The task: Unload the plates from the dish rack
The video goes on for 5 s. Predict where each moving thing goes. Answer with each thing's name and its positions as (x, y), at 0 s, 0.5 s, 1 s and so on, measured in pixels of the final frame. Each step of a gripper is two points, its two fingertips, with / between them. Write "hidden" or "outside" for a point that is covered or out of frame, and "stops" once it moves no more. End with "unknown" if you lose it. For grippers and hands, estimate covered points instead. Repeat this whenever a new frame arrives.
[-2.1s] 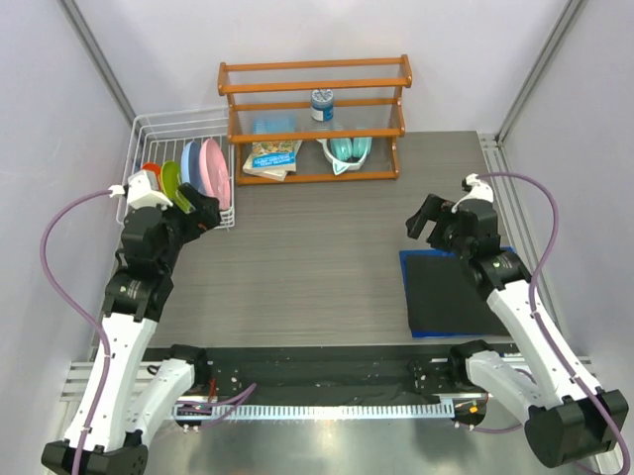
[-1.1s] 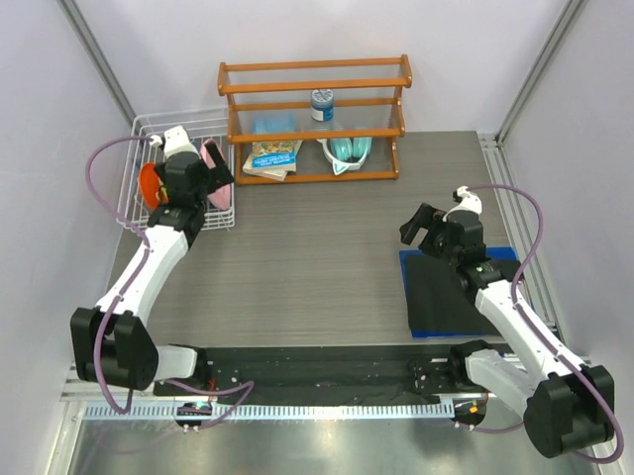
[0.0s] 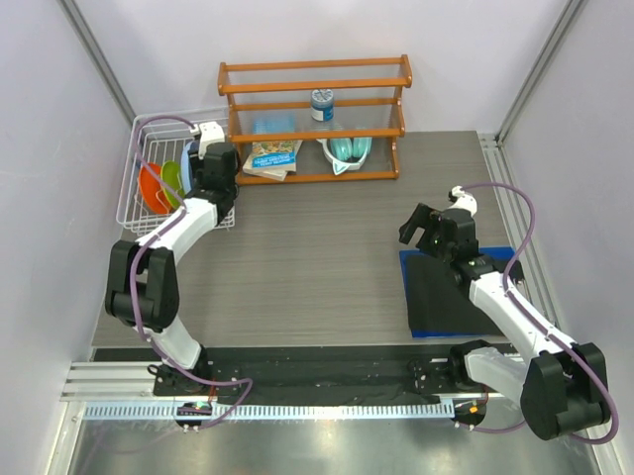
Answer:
pink plate: hidden (214, 172) (212, 162) (250, 171) (281, 198) (300, 223) (309, 235) (327, 236) (346, 244) stops
robot's left gripper: (199, 171)/(213, 168) (200, 171)/(203, 171) (200, 165)/(202, 164) (206, 159)/(206, 159) (246, 206)/(246, 205) (265, 218)/(265, 218) (270, 230)/(270, 230) (230, 230)/(266, 223) (201, 221)/(239, 211) (174, 199)/(209, 186) (179, 183)/(205, 175)
robot's right gripper: (402, 229)/(432, 239) (402, 231)/(433, 242) (400, 231)/(431, 242) (386, 235)/(414, 243) (354, 233)/(378, 237) (332, 239)/(353, 244) (337, 242)/(338, 243) (366, 237)/(368, 237) (378, 250)/(381, 250) (383, 249)/(405, 254) (386, 238)/(409, 243)

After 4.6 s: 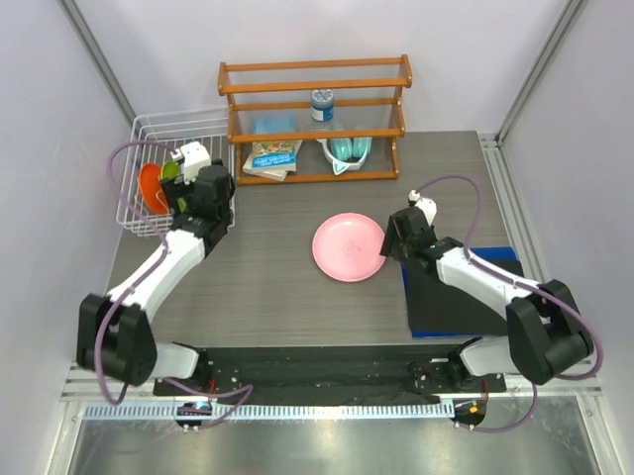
blue plate: hidden hidden (195, 176) (191, 177) (193, 175) (210, 165) (244, 178) (291, 214) (308, 226) (325, 228) (344, 230)
robot's left gripper: (174, 196)/(208, 183) (181, 179)/(201, 173) (174, 175)/(187, 170) (178, 179)/(178, 179) (173, 176)/(173, 176) (164, 161)/(164, 161) (206, 187)/(206, 187) (254, 220)/(254, 220) (272, 231)/(272, 231) (259, 234)/(284, 231) (216, 220)/(253, 213)
robot's right gripper: (385, 247)/(408, 252) (385, 238)/(408, 243) (385, 242)/(407, 246) (385, 241)/(408, 245) (387, 238)/(410, 243) (387, 238)/(411, 243) (363, 233)/(384, 237) (348, 223)/(366, 227) (339, 234)/(350, 236) (353, 239)/(354, 239) (386, 239)/(387, 239)

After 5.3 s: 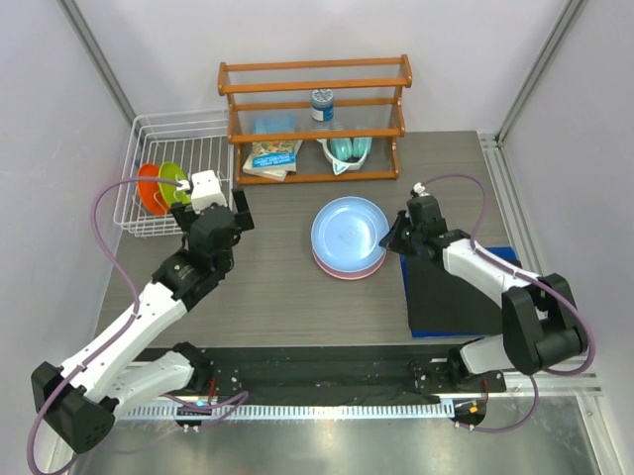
green plate: (174, 187) (174, 187) (174, 187) hidden hidden hidden hidden hidden (253, 184) (286, 210) (314, 229)
robot's left gripper: (199, 212)/(238, 203) (194, 212)/(233, 203) (182, 211)/(221, 199) (146, 192)/(180, 177) (149, 194)/(179, 181) (152, 196)/(172, 186) (166, 193)/(166, 193) (155, 180)/(155, 180) (201, 180)/(201, 180) (270, 226)/(270, 226) (294, 238)/(294, 238)
robot's right gripper: (382, 244)/(383, 244) (377, 245)/(379, 245) (371, 240)/(394, 247) (385, 226)/(413, 234) (382, 236)/(410, 242) (379, 236)/(405, 242) (379, 237)/(405, 243) (379, 237)/(405, 242) (368, 225)/(392, 229) (332, 232)/(352, 234) (325, 230)/(342, 233)

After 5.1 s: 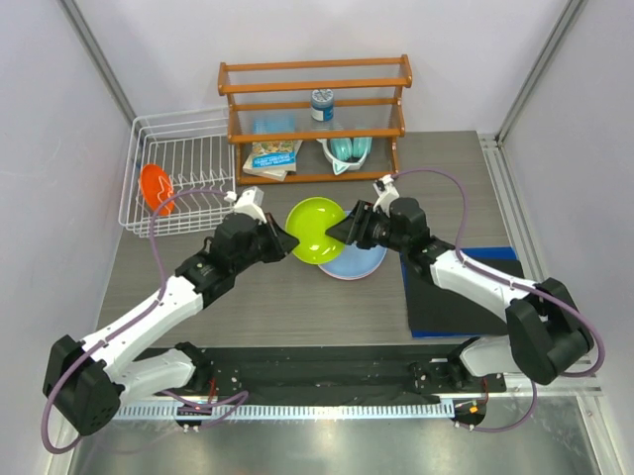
green plate: (317, 231) (316, 234) (338, 236) (355, 238) (349, 248) stops
robot's left gripper: (297, 240)/(297, 240) (288, 243)/(298, 241) (276, 242)/(295, 239) (222, 224)/(258, 217) (180, 216)/(216, 204) (159, 199)/(192, 183) (142, 200)/(172, 183) (133, 201)/(159, 184) (140, 199)/(151, 191) (145, 200)/(149, 197) (146, 201)/(146, 201)
robot's right gripper: (327, 231)/(338, 233) (336, 235)/(337, 235) (357, 240)/(358, 240) (374, 245)/(375, 246) (359, 243)/(376, 249) (372, 228)/(397, 233) (370, 226)/(396, 230) (366, 232)/(390, 236) (365, 233)/(389, 237) stops

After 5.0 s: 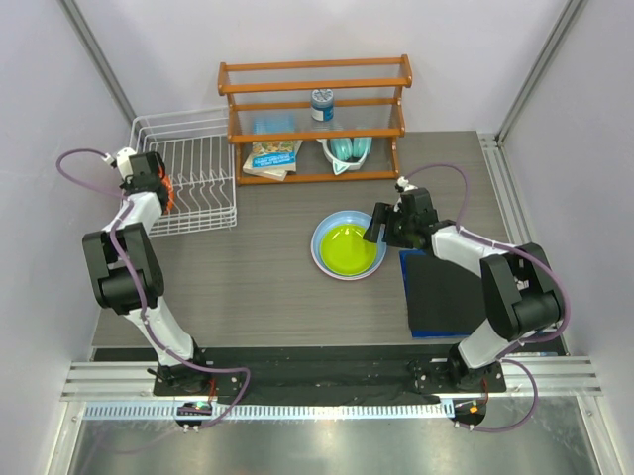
orange plate: (157, 187) hidden hidden (235, 175) (296, 210) (328, 236) (325, 236) (342, 238) (351, 239) (345, 249) (345, 249)
robot's left gripper: (147, 201)/(147, 201) (140, 192)/(141, 192) (138, 188)/(138, 188) (206, 188)/(206, 188) (275, 225)/(276, 225) (307, 247)/(307, 247) (297, 250)/(310, 249) (261, 244)/(281, 241) (235, 247)/(266, 242) (224, 249)/(259, 241) (213, 237)/(249, 229)
robot's right gripper: (364, 237)/(388, 241) (364, 236)/(388, 240) (367, 231)/(391, 234) (366, 229)/(387, 232) (344, 236)/(363, 238) (339, 239)/(357, 241) (346, 240)/(348, 240) (368, 244)/(370, 244) (367, 244)/(371, 246) (364, 237)/(390, 243) (405, 237)/(439, 246)

